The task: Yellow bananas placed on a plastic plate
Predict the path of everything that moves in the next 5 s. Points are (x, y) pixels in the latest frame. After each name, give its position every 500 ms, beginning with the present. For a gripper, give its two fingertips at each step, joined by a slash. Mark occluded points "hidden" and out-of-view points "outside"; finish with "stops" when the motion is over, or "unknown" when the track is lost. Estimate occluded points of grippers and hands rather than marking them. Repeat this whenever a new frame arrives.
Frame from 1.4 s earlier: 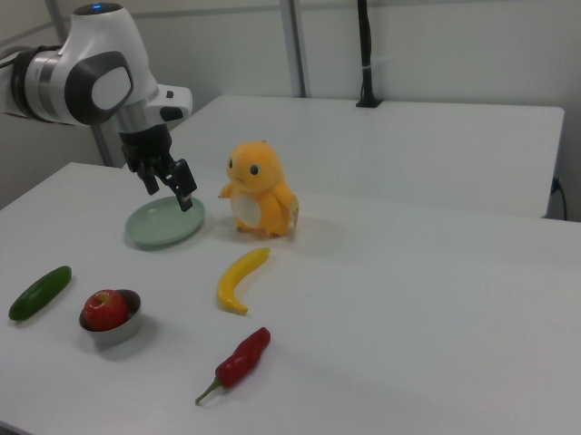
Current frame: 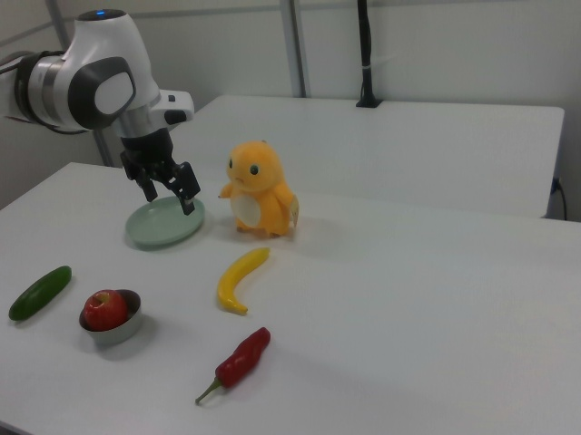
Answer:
yellow banana: (239, 277) (239, 277) (239, 277) (239, 277) (238, 276) (233, 268) (228, 260) (217, 248) (190, 224) (162, 201) (159, 204)
gripper: (189, 212)/(155, 200) (199, 222)/(165, 211) (238, 249)/(205, 244) (248, 270)/(215, 266) (248, 281)/(217, 278) (244, 285)/(234, 284) (244, 279)/(233, 279) (207, 260)/(196, 260) (173, 225)/(163, 224) (154, 201)/(144, 200) (160, 204)/(131, 201)

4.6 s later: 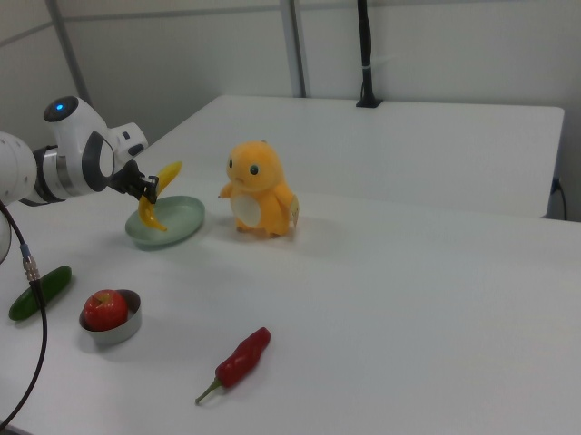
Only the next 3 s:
yellow banana: (155, 195) (160, 207) (163, 213) stops
gripper: (154, 201)/(144, 200) (160, 201)/(129, 198) (166, 187)/(134, 184) (165, 213)/(132, 211) (190, 222)/(158, 214) (198, 232)/(168, 221) unknown

